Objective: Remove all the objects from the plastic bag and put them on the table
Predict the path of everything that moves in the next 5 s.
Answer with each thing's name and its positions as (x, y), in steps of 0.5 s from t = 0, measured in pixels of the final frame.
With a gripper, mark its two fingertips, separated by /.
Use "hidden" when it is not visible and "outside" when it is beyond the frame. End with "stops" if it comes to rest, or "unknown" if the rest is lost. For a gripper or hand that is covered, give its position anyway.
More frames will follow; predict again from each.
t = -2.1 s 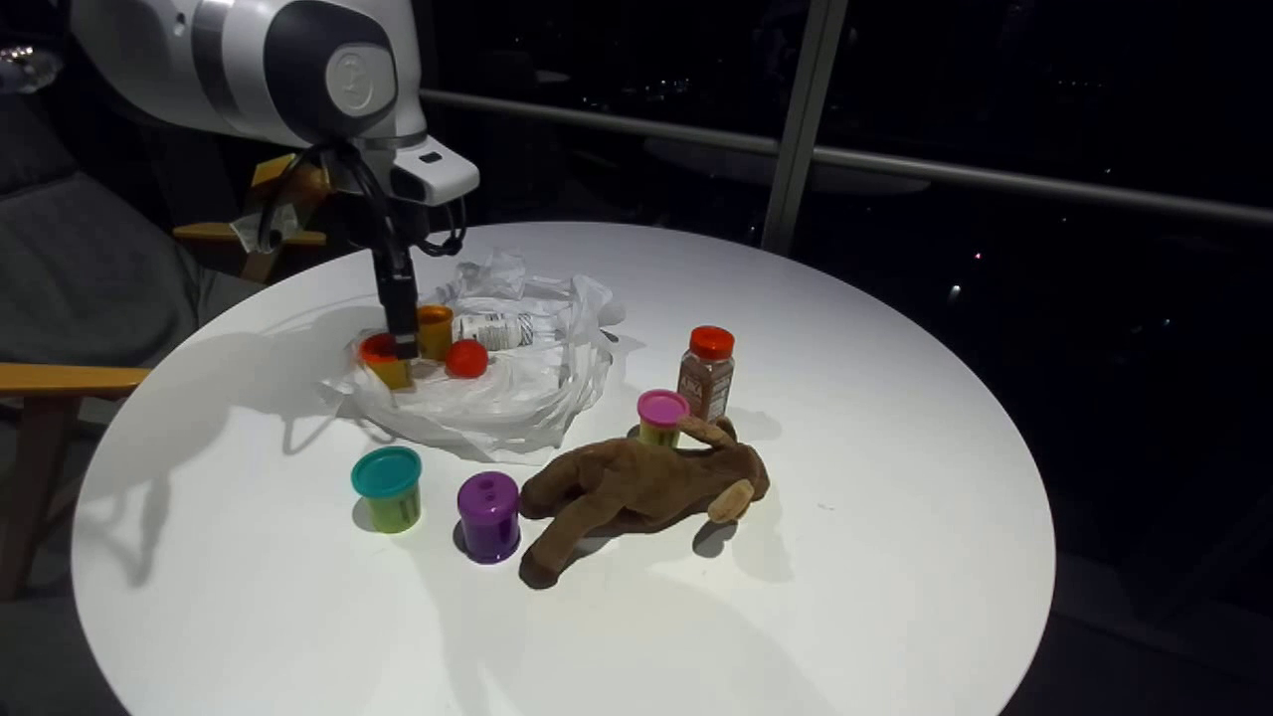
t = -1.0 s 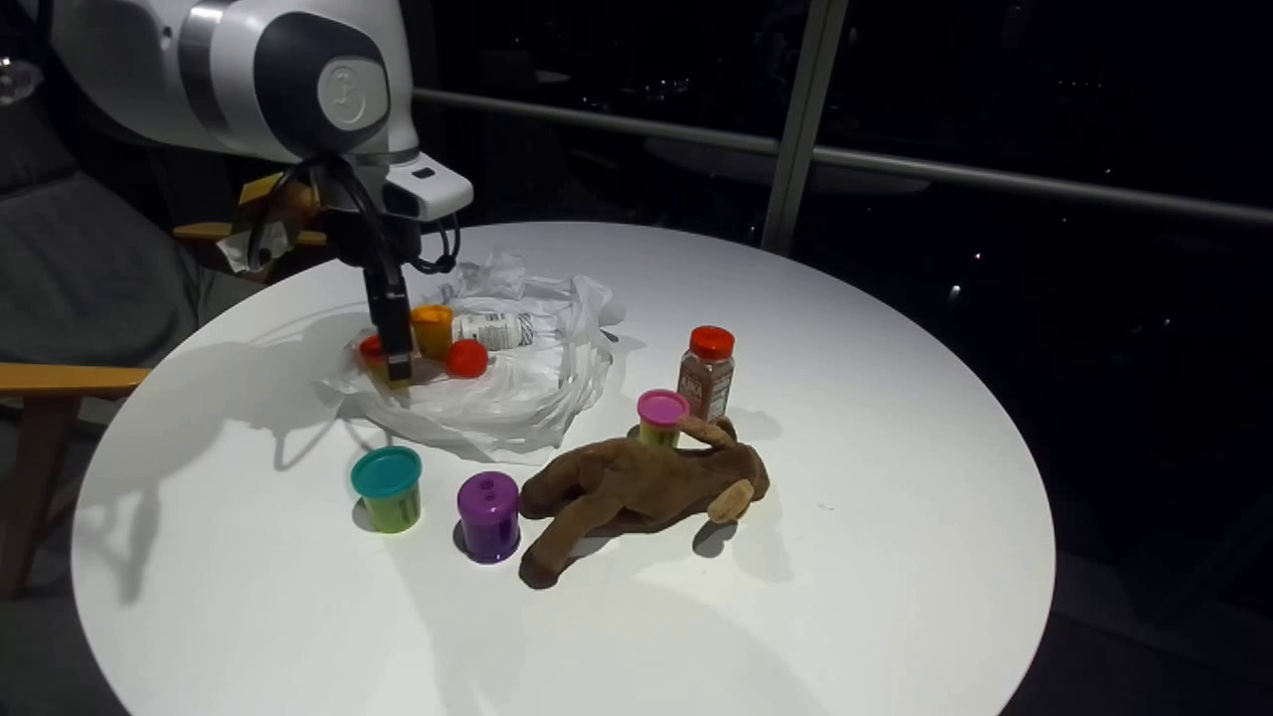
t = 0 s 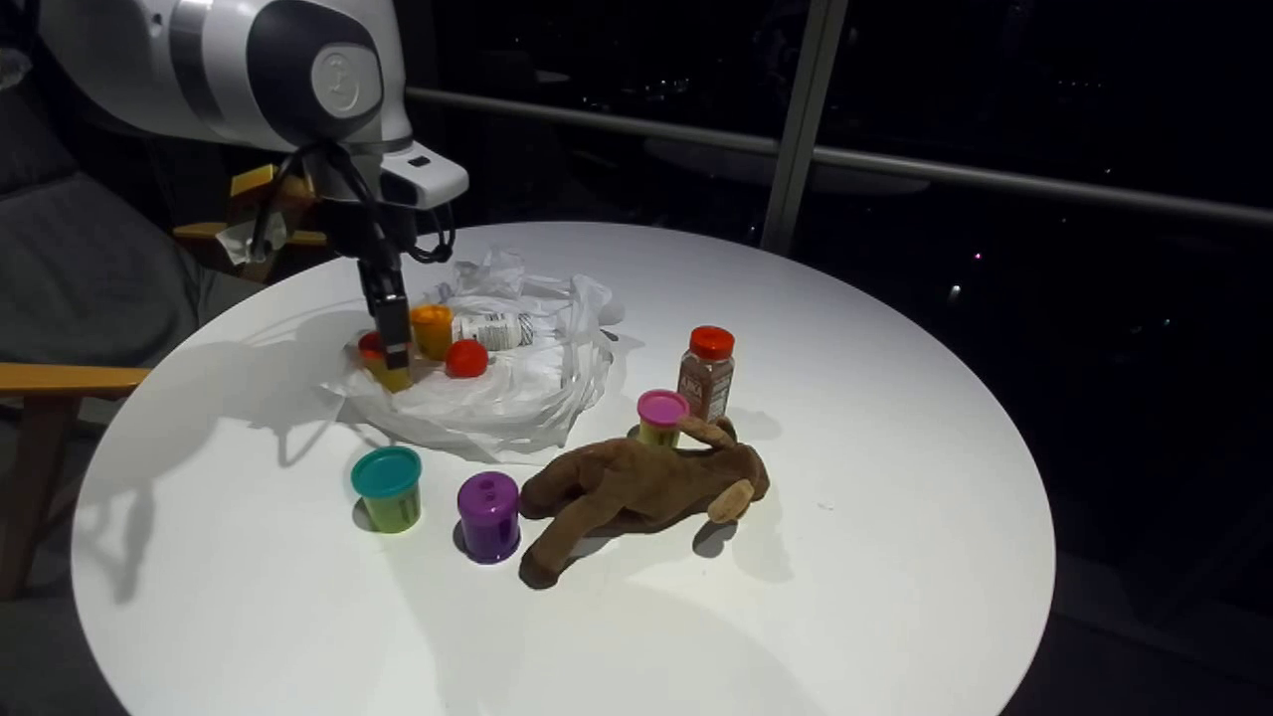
yellow tub with red lid: (386, 360) (381, 319) (321, 359) (295, 424) (306, 453) stops
gripper: (398, 365)/(390, 342) (395, 318)/(386, 296) (326, 362)/(321, 339) (306, 425)/(303, 400) (325, 461)/(320, 419) (381, 377)/(351, 349) (432, 287)/(410, 257) (453, 294)/(442, 260) (458, 326)/(453, 291) (448, 340)/(447, 303) (435, 339)/(434, 304)

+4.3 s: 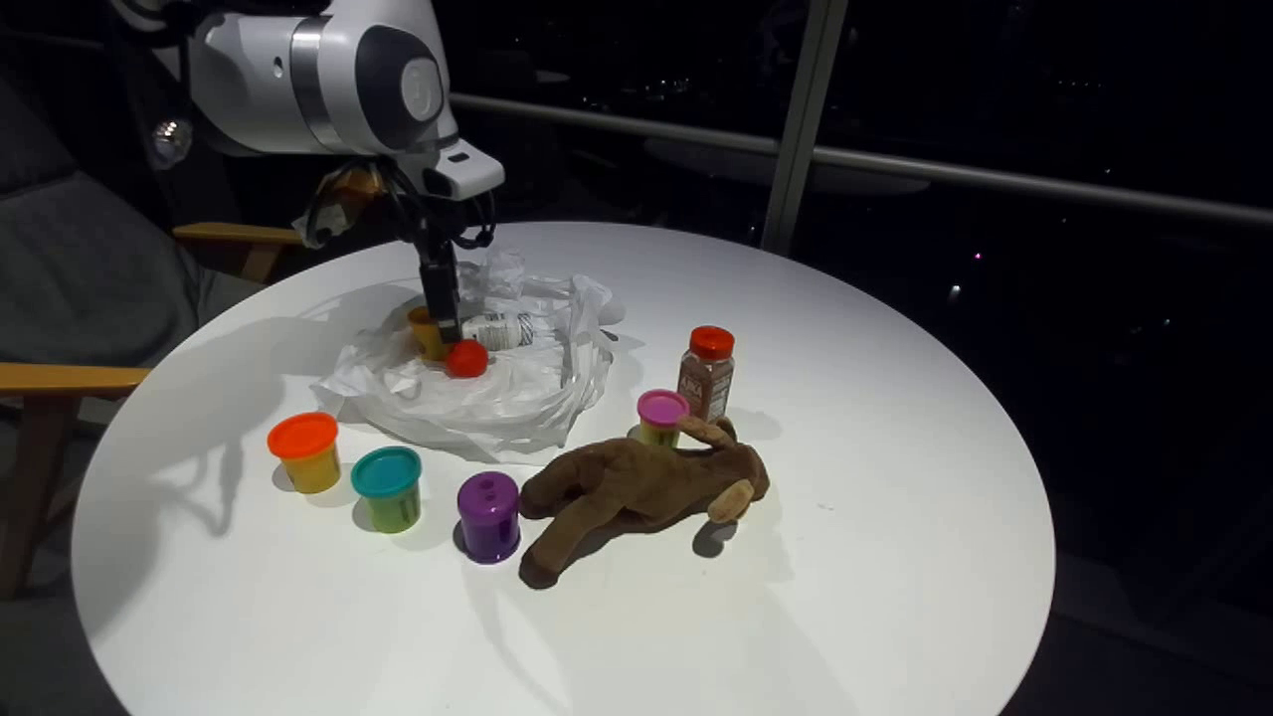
yellow tub with light orange lid: (432, 330) (432, 329) (432, 329) (420, 328) (359, 325) (299, 322) (264, 327) (269, 345) (274, 362) stops
gripper: (453, 339)/(451, 303) (438, 339)/(437, 303) (440, 341)/(439, 316) (435, 324)/(435, 304) (385, 260)/(388, 241) (302, 280)/(305, 263) (281, 351)/(276, 333) (289, 368)/(280, 347) (322, 306)/(305, 272) (426, 291)/(405, 261) (489, 310)/(461, 281)

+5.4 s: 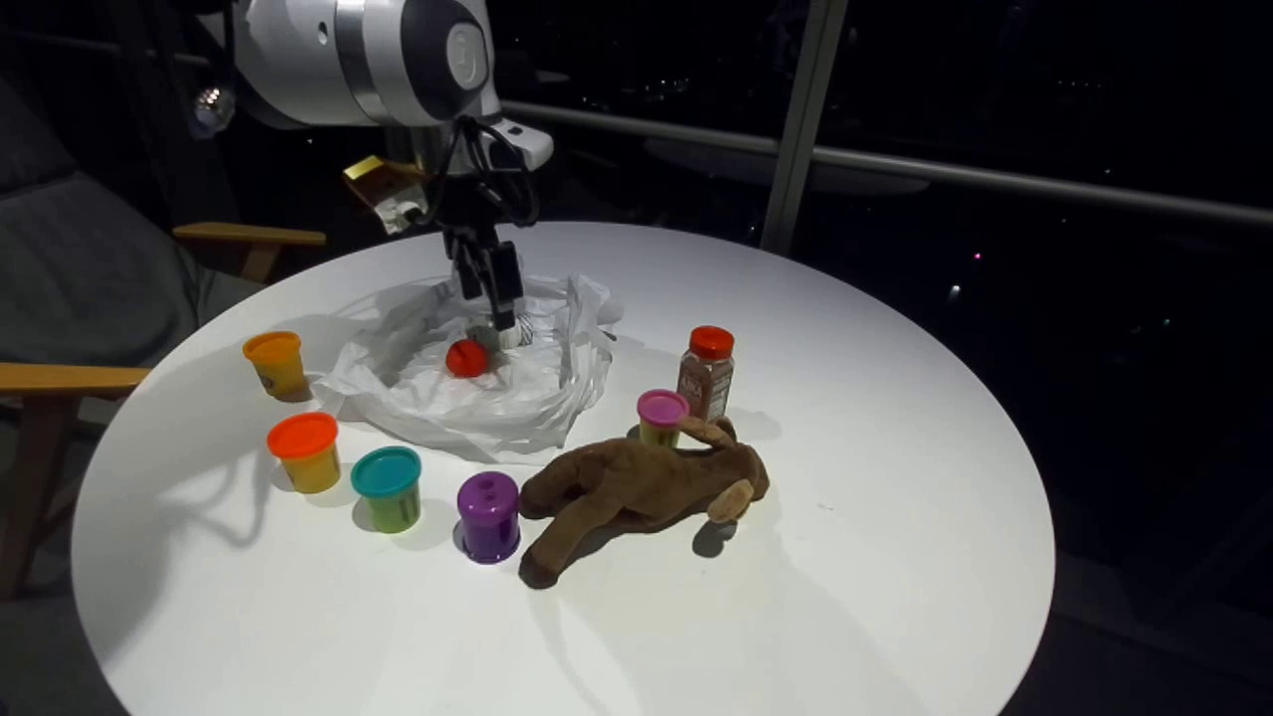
yellow tub with light orange lid: (274, 362) (274, 362) (274, 362) (274, 362) (274, 362) (274, 362) hidden hidden hidden hidden (298, 352)
white labelled bottle: (505, 330) (505, 330) (505, 330) (476, 304) (447, 278) (364, 326) (261, 382) (251, 380) (241, 390) (257, 420) (257, 420)
gripper: (506, 326)/(474, 298) (515, 349)/(482, 321) (510, 349)/(489, 330) (511, 325)/(493, 309) (473, 285)/(454, 274) (390, 338)/(371, 328) (292, 394)/(270, 383) (278, 396)/(253, 379) (267, 411)/(240, 390) (294, 419)/(255, 389) (325, 389)/(277, 353)

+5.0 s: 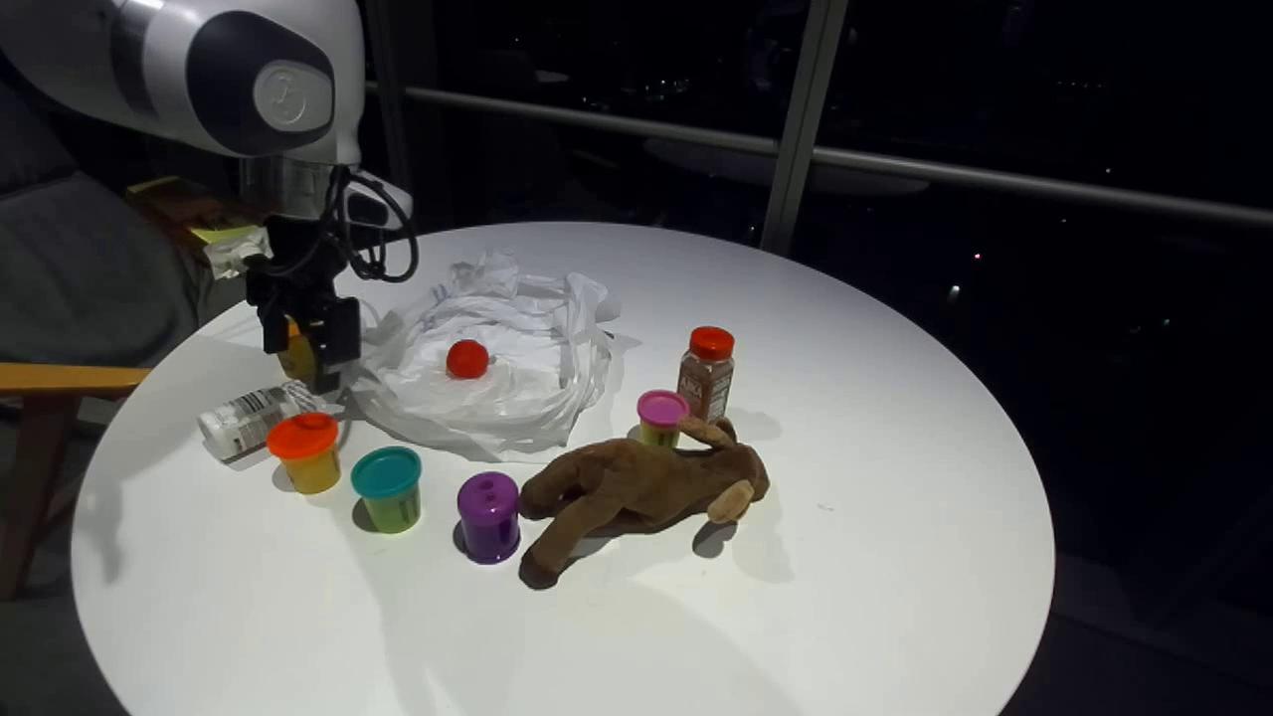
red ball-shaped toy: (465, 358) (465, 358) (465, 358) (465, 358) (465, 358) (461, 355) (457, 316) (452, 276) (392, 316) (396, 416) (443, 481)
gripper: (325, 389)/(277, 353) (400, 330)/(354, 298) (447, 302)/(402, 271) (471, 347)/(428, 316) (478, 374)/(436, 343) (474, 375)/(452, 358) (487, 336)/(466, 320) (472, 288)/(453, 271) (400, 341)/(387, 315) (394, 448)/(380, 410) (417, 582)/(397, 537)

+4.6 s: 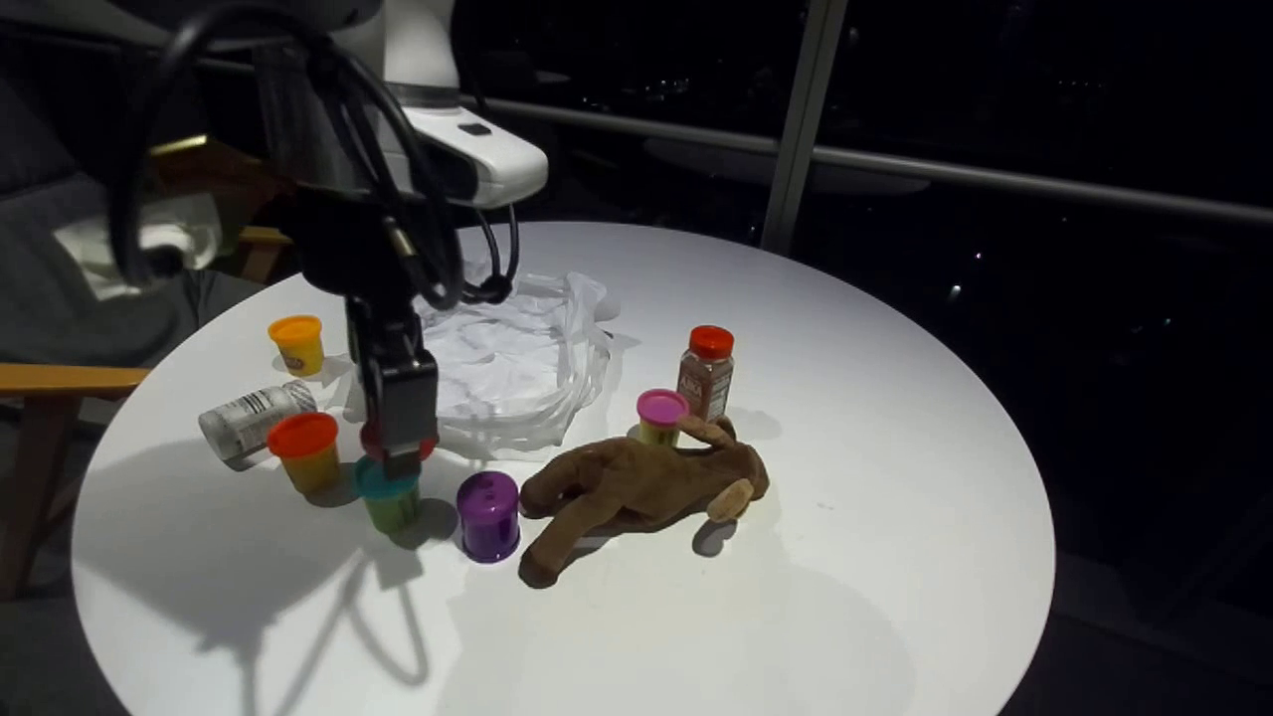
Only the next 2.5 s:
red ball-shaped toy: (400, 438) (454, 492) (509, 546) (544, 581) stops
purple plastic cup: (489, 517) hidden hidden hidden hidden (503, 479)
gripper: (405, 473)/(389, 434) (419, 605)/(398, 559) (504, 640)/(473, 596) (575, 613)/(535, 569) (616, 586)/(550, 522) (584, 447)/(532, 382)

